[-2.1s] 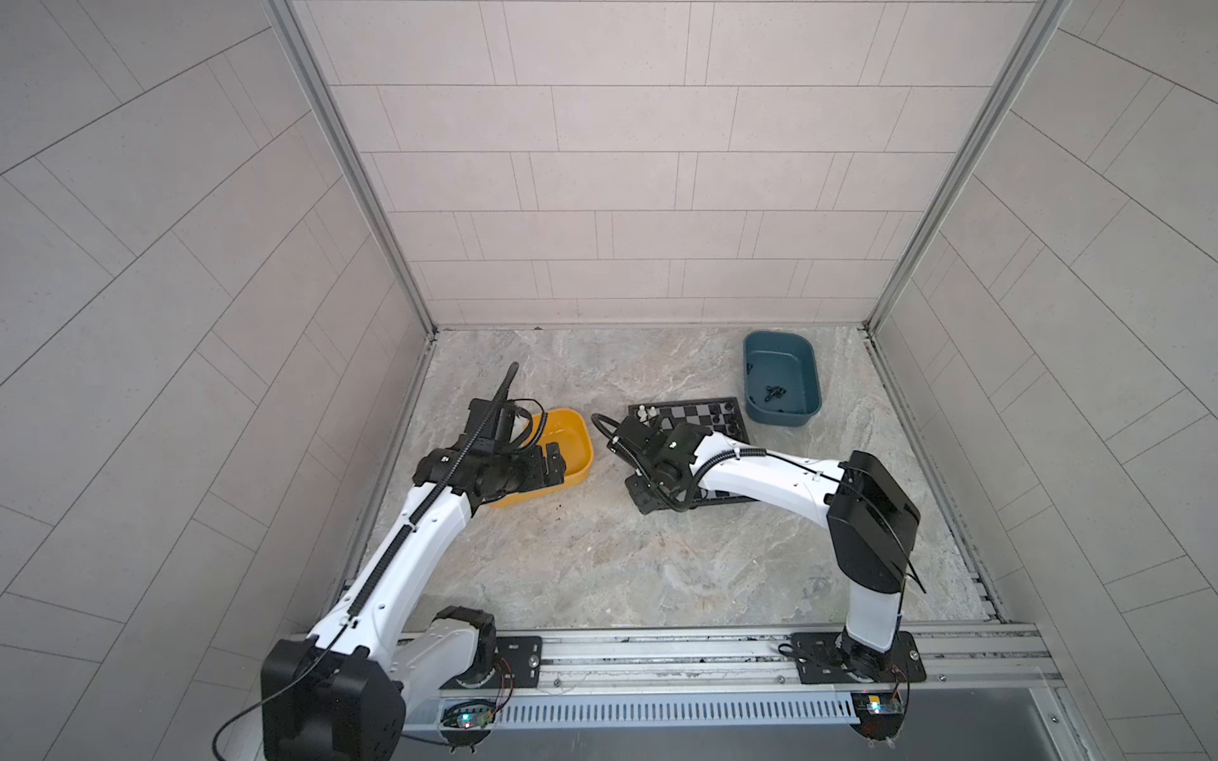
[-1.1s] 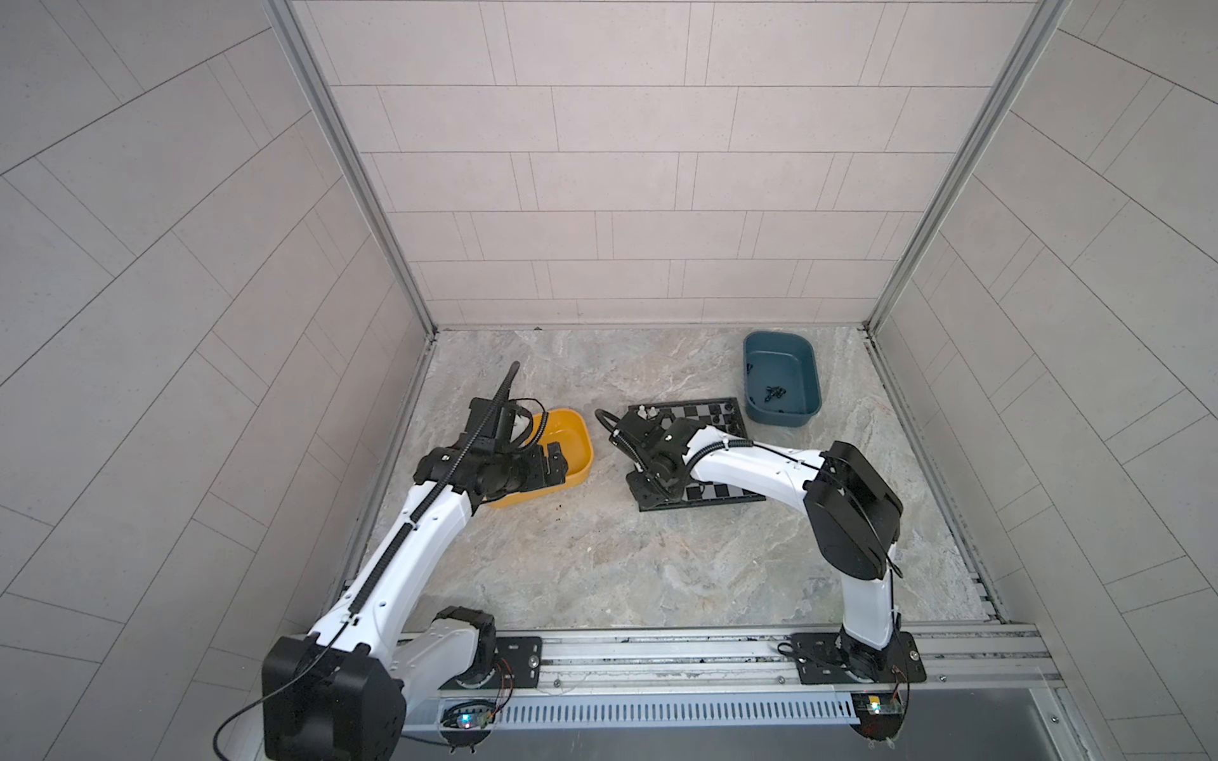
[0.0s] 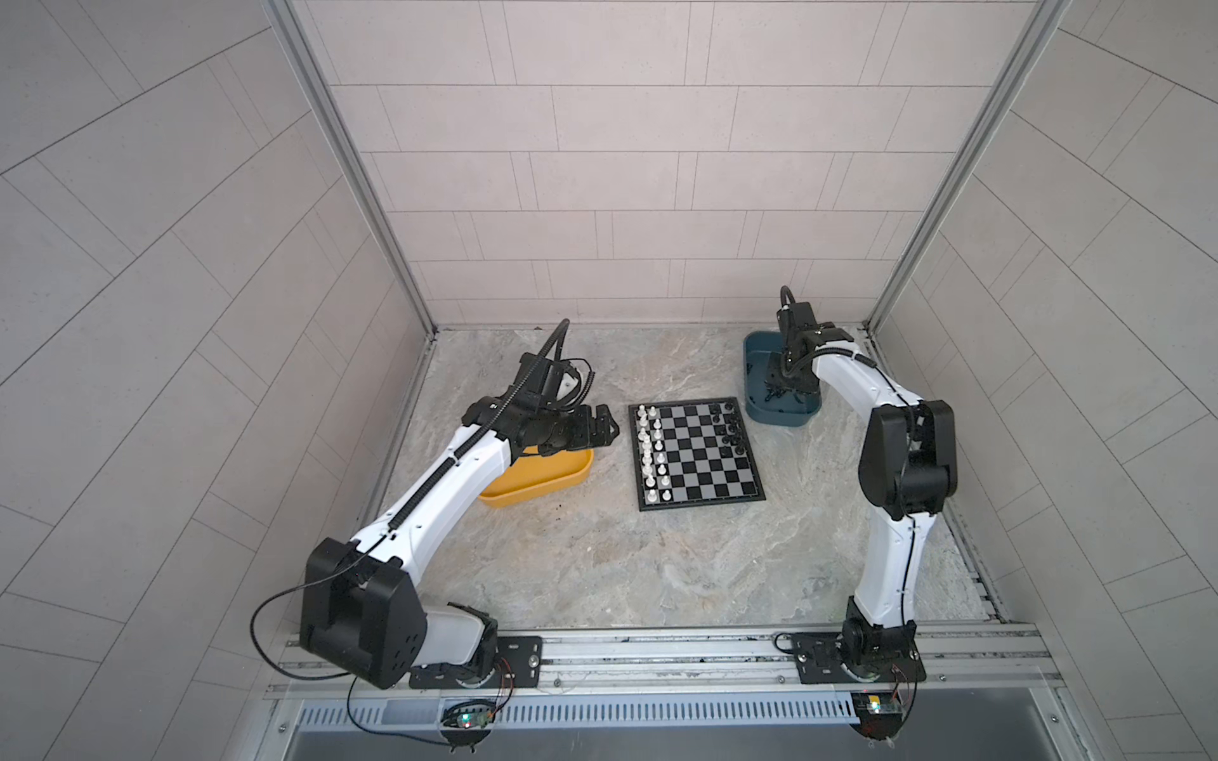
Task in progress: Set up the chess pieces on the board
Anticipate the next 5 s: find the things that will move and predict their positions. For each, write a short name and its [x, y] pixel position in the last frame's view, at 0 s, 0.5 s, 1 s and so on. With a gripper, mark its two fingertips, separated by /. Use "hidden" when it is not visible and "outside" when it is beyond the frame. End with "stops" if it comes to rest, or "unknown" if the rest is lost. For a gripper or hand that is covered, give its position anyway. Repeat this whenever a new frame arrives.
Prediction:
teal plastic bin: [782, 377] [782, 379] [800, 423] [816, 468] stops
left gripper: [619, 424]/[619, 436] [655, 422]/[655, 434] [642, 431]/[642, 443] [638, 438]/[638, 447] [639, 434]/[639, 443] [636, 438]/[636, 447] stops
right gripper: [771, 394]/[782, 398] [776, 401]/[784, 405] [794, 451]/[800, 457] [809, 485]/[813, 491] [797, 439]/[807, 447] [799, 466]/[809, 472] stops

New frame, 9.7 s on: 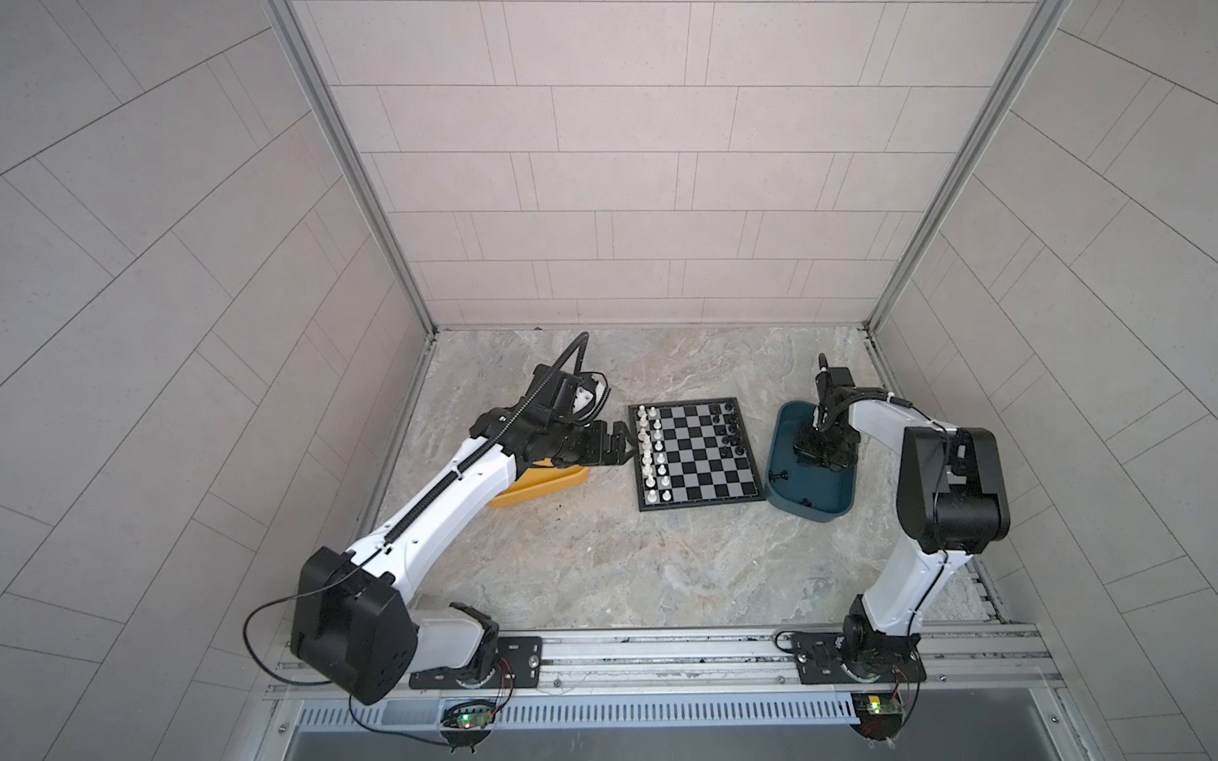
black chess piece: hidden [748, 411] [681, 447] [678, 449] [681, 448] [685, 447] hidden hidden hidden hidden hidden
left gripper: [636, 443]/[636, 453] [658, 413]/[658, 424] [668, 417]/[664, 428] [679, 446]/[673, 456] [683, 446]/[679, 452] [692, 446]/[688, 451] [717, 449]/[712, 455] [734, 455]/[728, 459] [740, 455]/[735, 459] [741, 456]/[734, 459] [725, 441]/[716, 447]
right gripper: [801, 453]/[805, 457] [748, 407]/[750, 415] [681, 445]/[681, 451] [678, 447]/[678, 453] [686, 447]/[686, 456] [723, 435]/[722, 448] [789, 405]/[791, 420] [805, 430]/[805, 443] stops

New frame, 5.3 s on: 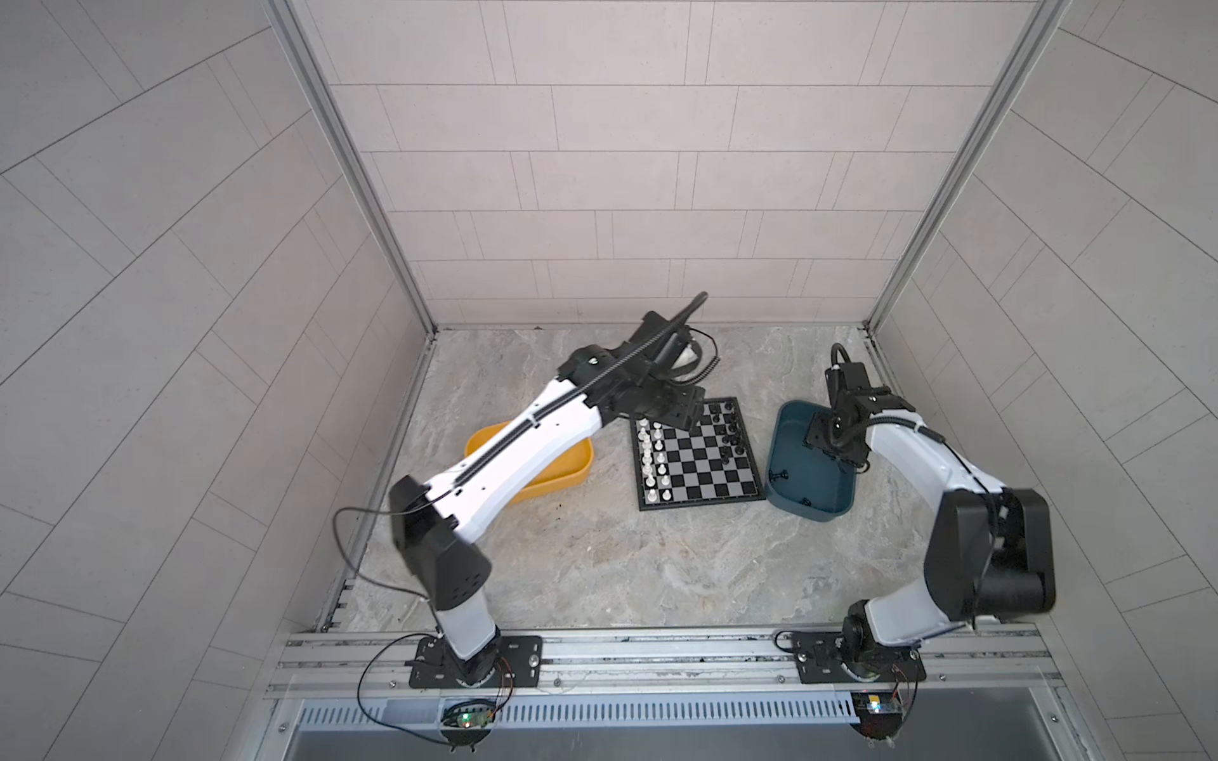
left gripper: [698, 419]/[691, 428] [653, 462]/[645, 474] [653, 452]/[648, 463] [657, 442]/[653, 454] [662, 436]/[658, 447] [723, 438]/[719, 449] [784, 441]/[780, 455] [784, 426]/[782, 438] [783, 422]/[782, 429] [751, 413]/[751, 418] [698, 400]/[698, 405]
right gripper: [807, 436]/[813, 445] [813, 428]/[824, 436] [820, 436]/[831, 444] [820, 438]/[830, 446] [822, 441]/[828, 449] [807, 436]/[809, 441] [788, 428]/[788, 434] [782, 424]/[782, 430] [782, 419]/[782, 430] [774, 416]/[776, 429] [761, 415]/[765, 426]

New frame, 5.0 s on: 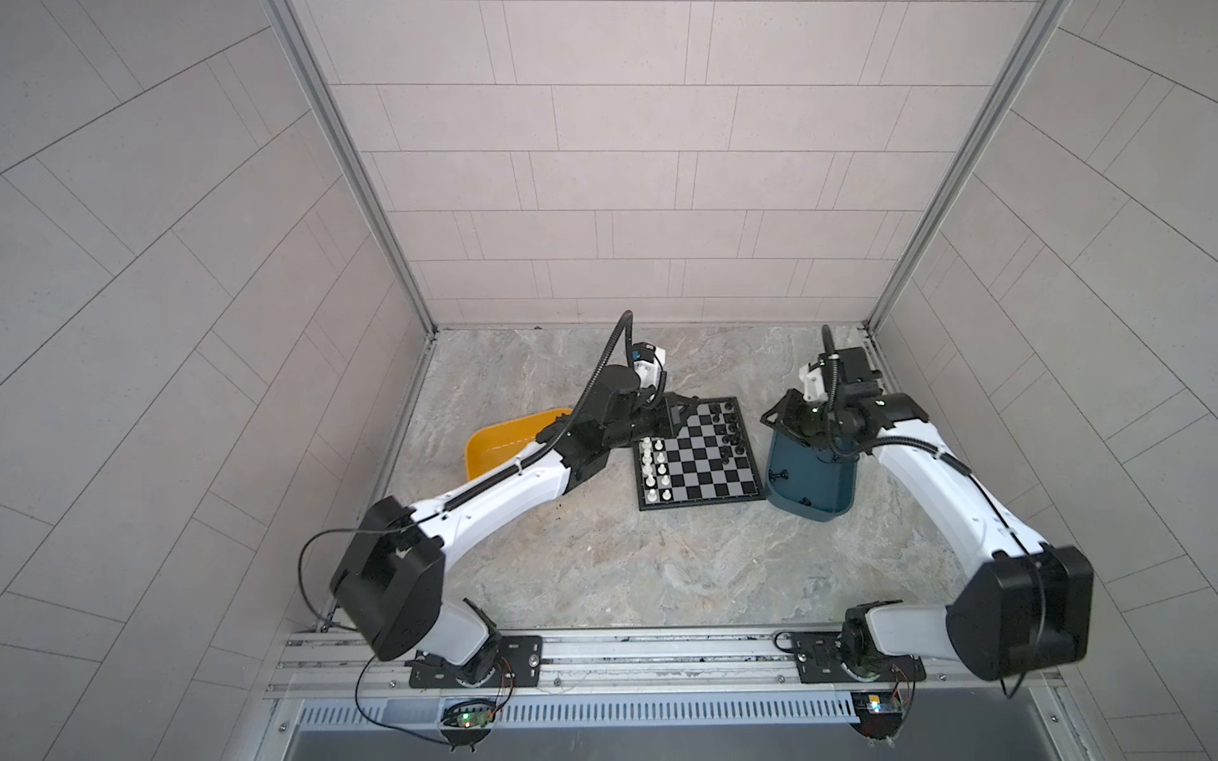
chessboard: [695, 453] [692, 454] [690, 454] [676, 457] [630, 464] stops
yellow plastic bin: [529, 457] [529, 457] [529, 457] [529, 457] [506, 457] stops
black chess piece: [740, 451] [738, 451] [736, 451] [722, 453] [676, 466] hidden hidden hidden hidden hidden hidden
left gripper: [698, 400]/[698, 405] [671, 416]/[669, 424] [643, 433]/[640, 442] [625, 446]/[621, 455] [617, 451]/[613, 460] [664, 493]/[658, 497] [687, 512]/[681, 510] [681, 506]/[676, 504] [681, 503]/[676, 501] stops
right gripper: [761, 415]/[765, 426] [751, 421]/[756, 431] [741, 426]/[746, 436] [721, 435]/[726, 445] [685, 453]/[691, 462] [765, 419]/[771, 430] [790, 438]/[794, 451] stops

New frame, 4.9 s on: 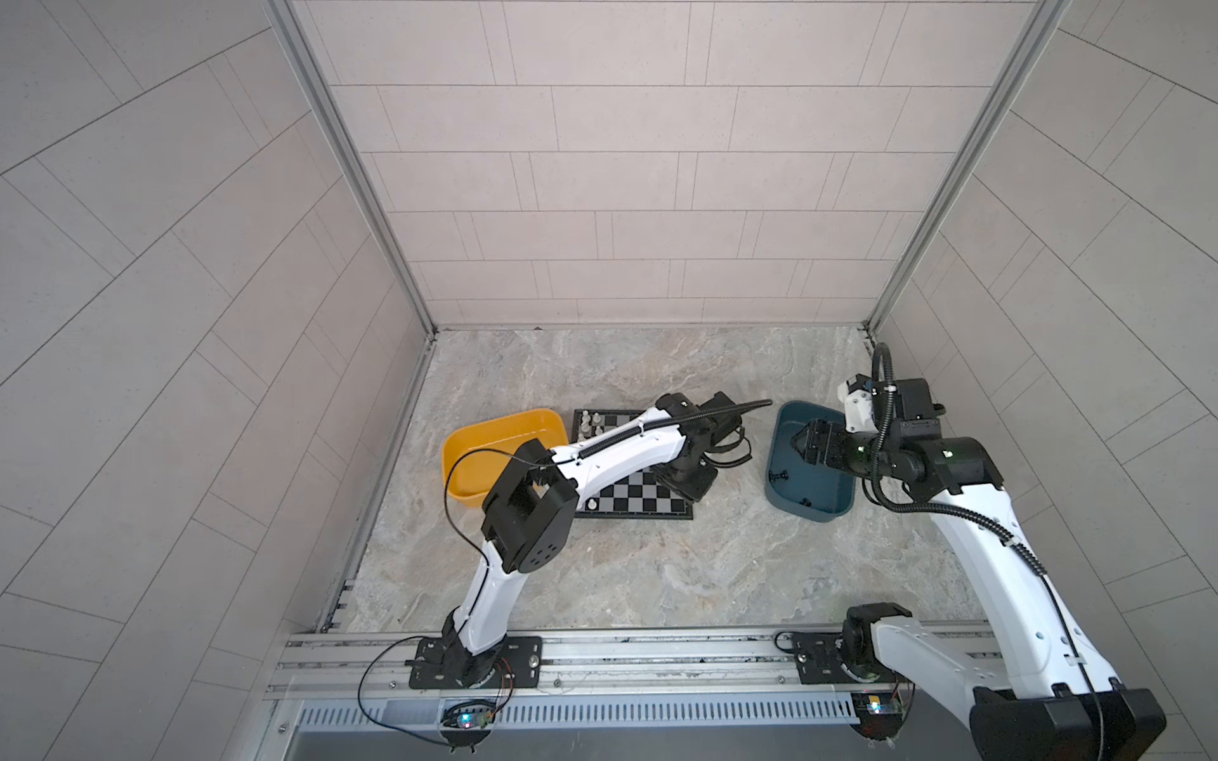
left gripper: [683, 493]/[678, 491] [680, 498]/[674, 496] [678, 500]/[672, 498] [680, 500]/[673, 498] [684, 489]/[675, 486] [661, 466]/[653, 471] [641, 452]/[634, 462] stops
right gripper: [792, 438]/[795, 451] [795, 439]/[799, 452] [797, 439]/[801, 453] [797, 439]/[801, 452] [801, 438]/[804, 451] [811, 442]/[817, 453] [816, 443]/[824, 453] [812, 439]/[819, 448] [802, 448]/[811, 457] [796, 452]/[805, 460] [790, 449]/[800, 457]

